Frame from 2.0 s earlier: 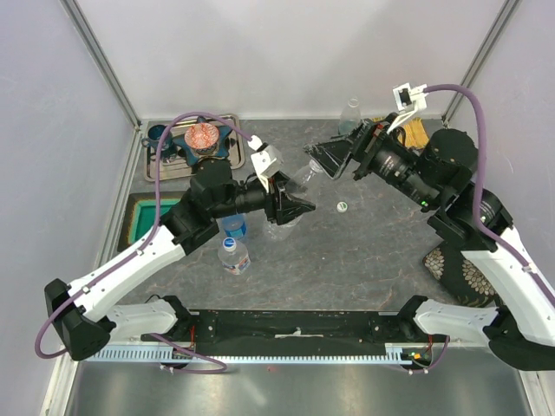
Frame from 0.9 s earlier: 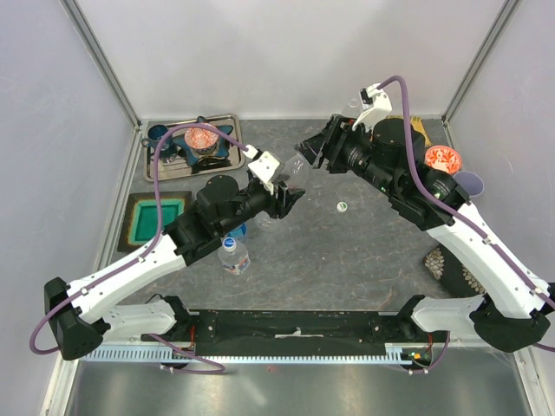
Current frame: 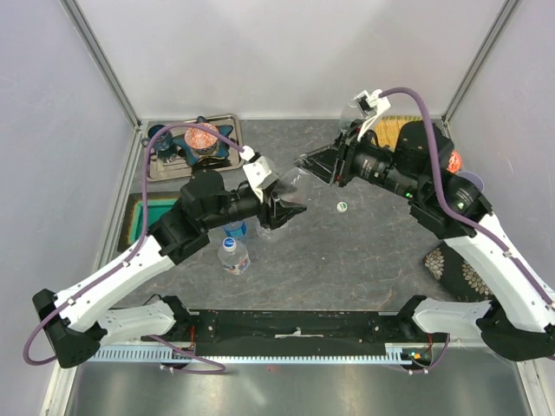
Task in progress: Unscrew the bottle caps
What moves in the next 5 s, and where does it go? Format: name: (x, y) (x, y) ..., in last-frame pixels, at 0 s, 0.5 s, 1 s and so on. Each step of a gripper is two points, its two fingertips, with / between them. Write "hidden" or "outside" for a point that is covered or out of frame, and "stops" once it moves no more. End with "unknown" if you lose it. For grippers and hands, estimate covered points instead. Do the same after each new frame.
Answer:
clear bottle with red and white label: (283, 200) (283, 229) (280, 229) (283, 215) (257, 205) (251, 212) (247, 219) (256, 216) (277, 211) (285, 213) (291, 207)
white bottle cap: (304, 164) (310, 196) (323, 196) (357, 150) hidden hidden hidden (323, 228) stops
robot's left gripper: (299, 191)/(307, 207) (306, 228)/(297, 244) (305, 235)/(292, 249) (307, 214)/(302, 228) (275, 195)/(279, 214) (264, 202)/(270, 221) (264, 205)/(271, 223) (269, 204)/(277, 222) (295, 201)/(300, 217) (306, 200)/(311, 216) (304, 194)/(312, 215)
robot's right gripper: (300, 159)/(304, 157) (305, 198)/(305, 189) (309, 208)/(308, 197) (354, 144)/(361, 142) (330, 235)/(336, 235) (327, 228)/(334, 228) (322, 223)/(335, 224) (320, 194)/(342, 196) (315, 154)/(335, 144) (300, 175)/(317, 165) (304, 176)/(310, 171)

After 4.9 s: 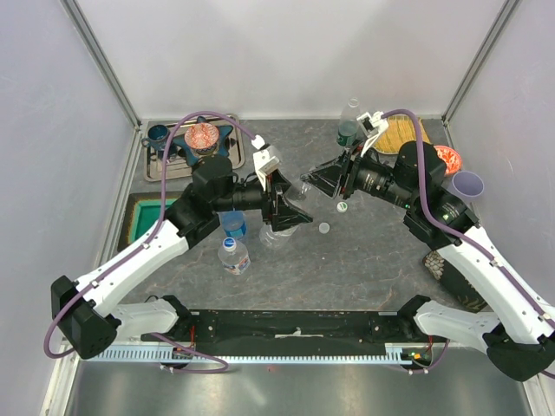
clear bottle with red and white label: (286, 214) (321, 165) (364, 154) (368, 146) stops
robot's left gripper: (305, 196)/(312, 217) (257, 171)/(282, 189) (228, 190)/(253, 209) (231, 194)/(255, 214) (234, 195)/(259, 214) (236, 196)/(260, 216) (236, 196)/(260, 216) (236, 198)/(259, 218) (185, 190)/(218, 195) (152, 201)/(186, 199) (153, 203)/(188, 202)
robot's right gripper: (304, 176)/(310, 171) (338, 131)/(349, 132) (377, 125)/(386, 128) (380, 126)/(388, 129) (379, 123)/(387, 126) (374, 125)/(389, 130) (371, 125)/(390, 131) (376, 120)/(401, 129) (285, 197)/(311, 187) (227, 249)/(250, 229) (218, 248)/(237, 231)

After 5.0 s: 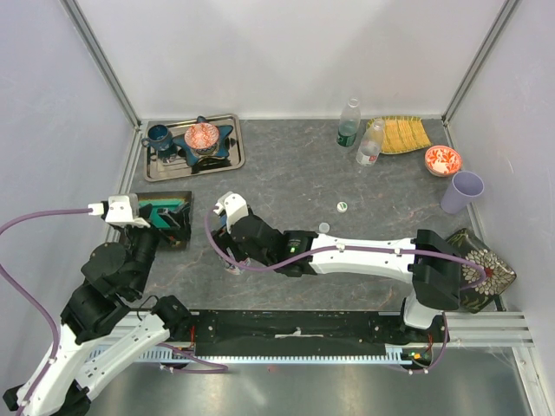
clear bottle with blue, white and orange label: (233, 257) (244, 256) (274, 241) (302, 225) (292, 227) (282, 225) (282, 216) (284, 203) (285, 188) stops
blue and white bottle cap: hidden hidden hidden hidden hidden (302, 192) (303, 187) hidden hidden (292, 162) hidden
robot's left gripper: (153, 203)/(188, 202) (156, 204)/(190, 203) (216, 183)/(245, 195) (297, 179)/(302, 206) (301, 202)/(295, 232) (301, 212)/(293, 240) (302, 221)/(294, 242) (295, 191)/(304, 211) (286, 180)/(303, 197) stops
robot's right gripper: (218, 247)/(237, 231) (232, 242)/(239, 236) (304, 184)/(314, 182) (316, 194)/(325, 192) (301, 198)/(308, 193) (289, 202)/(296, 195) (285, 194)/(291, 188) (299, 164)/(326, 157) (284, 159)/(309, 157) (291, 154)/(303, 153) (293, 157)/(299, 157)

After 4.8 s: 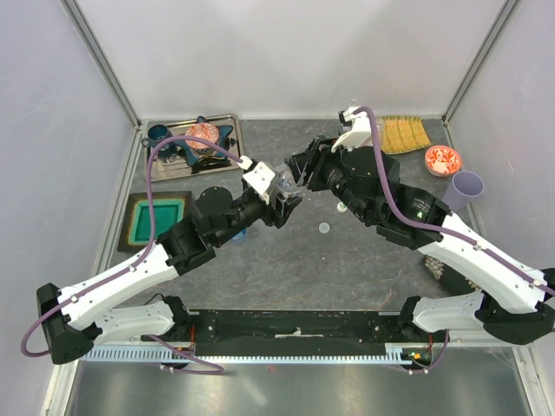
clear bottle with blue, white and orange label: (284, 188) (279, 191) (279, 214) (279, 226) (279, 213) (287, 196) (279, 184) (277, 184) (277, 185) (278, 188) (280, 203)
blue and white bottle cap: hidden hidden (297, 190) (303, 208) (302, 192) hidden hidden hidden (291, 157) (293, 160) (302, 177)
robot's left gripper: (283, 180)/(301, 197) (281, 185)/(298, 202) (296, 215)/(290, 238) (296, 231)/(282, 251) (296, 210)/(290, 231) (293, 183)/(308, 203) (276, 176)/(296, 192) (273, 176)/(293, 192) (273, 177)/(293, 193) (274, 179)/(294, 195) (289, 188)/(300, 212)
robot's right gripper: (289, 157)/(303, 156) (290, 163)/(292, 163) (293, 195)/(296, 189) (299, 218)/(300, 210) (312, 197)/(334, 166) (291, 158)/(319, 152) (284, 155)/(308, 154) (286, 155)/(307, 154) (289, 157)/(302, 156) (289, 160)/(297, 159) (297, 176)/(303, 171)

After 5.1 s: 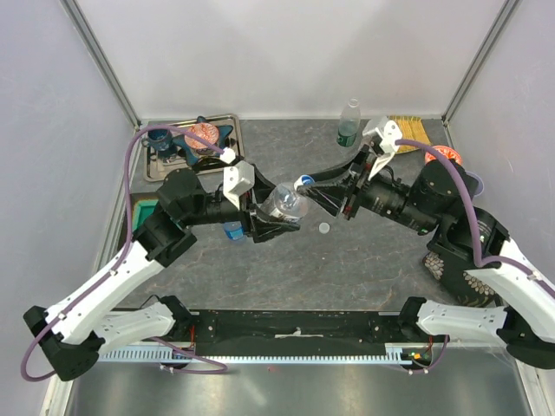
clear bottle with blue, white and orange label: (281, 207) (284, 232) (281, 239) (290, 218) (289, 202) (284, 192) (284, 193) (285, 201) (290, 222) (287, 245) (286, 247)
blue and white bottle cap: (304, 182) (310, 216) (310, 225) (316, 196) (308, 181) hidden hidden hidden (314, 198) (315, 232) (317, 235)
robot's left gripper: (296, 199)/(299, 224) (304, 234)/(288, 254) (301, 242)/(284, 260) (307, 214)/(304, 234) (290, 191)/(306, 210) (281, 185)/(299, 202) (280, 185)/(298, 202) (281, 187)/(299, 205) (309, 215)/(306, 240) (309, 250)/(290, 268) (306, 253)/(287, 270)
robot's right gripper: (300, 186)/(305, 179) (307, 223)/(309, 211) (307, 231)/(308, 218) (326, 184)/(350, 156) (299, 166)/(326, 162) (286, 163)/(310, 161) (289, 165)/(304, 164) (294, 168)/(300, 167) (303, 198)/(307, 190) (304, 240)/(303, 229) (307, 245)/(305, 234)

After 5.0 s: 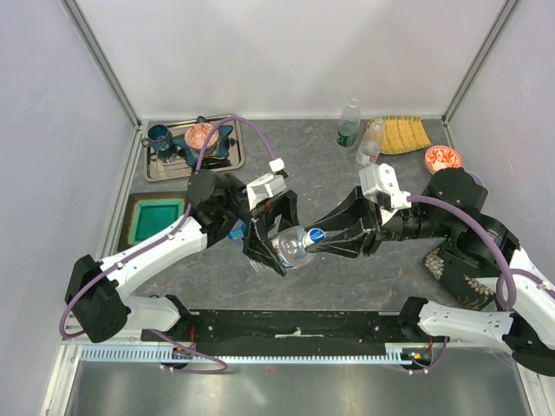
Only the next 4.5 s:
clear bottle with blue, white and orange label: (285, 248) (281, 233) (252, 231) (246, 230) (247, 230) (248, 230) (254, 227) (281, 218) (289, 215) (293, 213)
blue and white bottle cap: (315, 237) (336, 218) hidden hidden hidden hidden (349, 225) stops
robot's left gripper: (307, 253)/(287, 270) (310, 237)/(298, 252) (262, 219)/(265, 244) (258, 221)/(265, 243) (258, 223)/(266, 244) (260, 223)/(267, 244) (263, 222)/(270, 242) (290, 218)/(294, 236) (304, 211)/(307, 228) (308, 209)/(312, 226)
robot's right gripper: (306, 244)/(305, 233) (336, 177)/(342, 170) (342, 215)/(349, 215) (346, 225)/(352, 226) (346, 222)/(353, 223) (345, 224)/(356, 226) (342, 211)/(364, 215) (329, 166)/(346, 161) (315, 185)/(328, 177) (308, 187)/(314, 183)

